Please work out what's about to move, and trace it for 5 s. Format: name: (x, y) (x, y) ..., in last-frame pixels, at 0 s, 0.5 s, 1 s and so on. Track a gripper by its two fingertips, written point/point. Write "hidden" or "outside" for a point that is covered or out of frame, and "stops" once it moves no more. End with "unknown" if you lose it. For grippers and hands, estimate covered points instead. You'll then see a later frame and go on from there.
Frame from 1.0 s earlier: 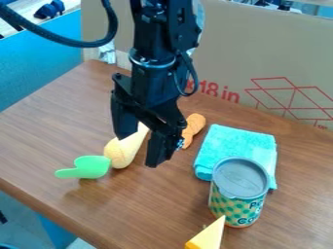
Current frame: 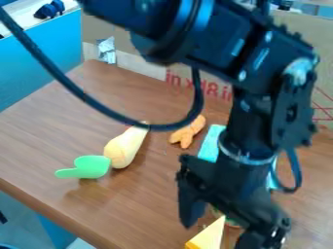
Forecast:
yellow cheese wedge: (207, 241) (207, 241) (206, 243) (203, 245) (177, 228) (116, 181) (48, 142) (7, 133) hidden (17, 133) (17, 133)
black robot gripper: (188, 226)/(240, 247) (184, 236)/(235, 247) (182, 243)/(229, 247) (180, 247)/(219, 247) (154, 230)/(188, 233) (94, 183)/(129, 194) (28, 146)/(60, 157) (0, 131)/(11, 139) (0, 126)/(6, 133) (0, 133)/(20, 141) (0, 127)/(22, 135)

